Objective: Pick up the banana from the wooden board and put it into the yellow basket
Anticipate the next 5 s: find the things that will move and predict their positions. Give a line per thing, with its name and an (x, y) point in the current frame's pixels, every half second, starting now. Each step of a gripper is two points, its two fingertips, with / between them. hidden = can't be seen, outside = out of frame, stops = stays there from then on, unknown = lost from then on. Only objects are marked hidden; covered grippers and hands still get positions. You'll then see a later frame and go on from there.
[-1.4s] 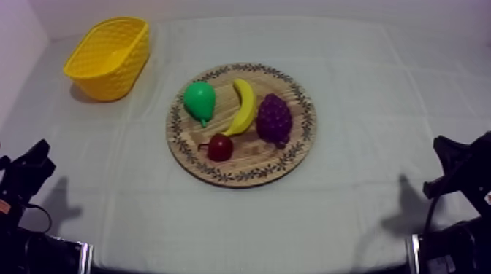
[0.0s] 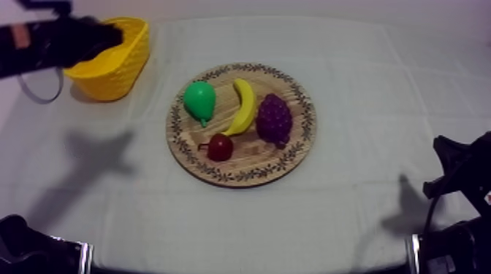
yellow banana: (244, 108) (244, 108) (244, 108) (244, 108) (244, 108) (244, 108) (244, 108) (244, 108) (244, 108) (243, 109) (233, 111)
robot's left gripper: (119, 43)/(120, 43) (203, 53)/(205, 53) (223, 62)/(226, 63) (229, 68)/(233, 68) (232, 70)/(245, 72) (214, 72)/(259, 80) (217, 81)/(259, 88) (225, 94)/(266, 96) (231, 99)/(270, 98) (231, 106)/(261, 104) (234, 111)/(250, 110)

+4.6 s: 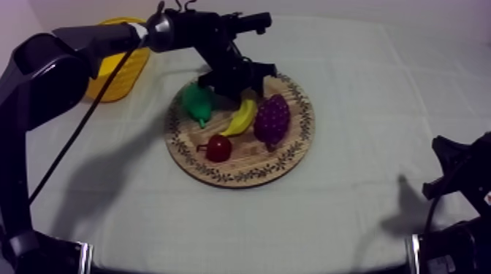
yellow banana: (242, 110) (231, 112) (228, 106) (199, 52) (94, 28) (74, 33) (91, 46) (103, 61) (104, 67) stops
robot's left gripper: (232, 108)/(258, 106) (234, 111)/(249, 110) (235, 95)/(251, 93) (207, 39)/(225, 35) (101, 11)/(116, 4) (81, 20)/(94, 14) (101, 37)/(114, 33) (110, 57)/(122, 54) (108, 62)/(127, 58) (107, 47)/(117, 44) (82, 22)/(83, 22)

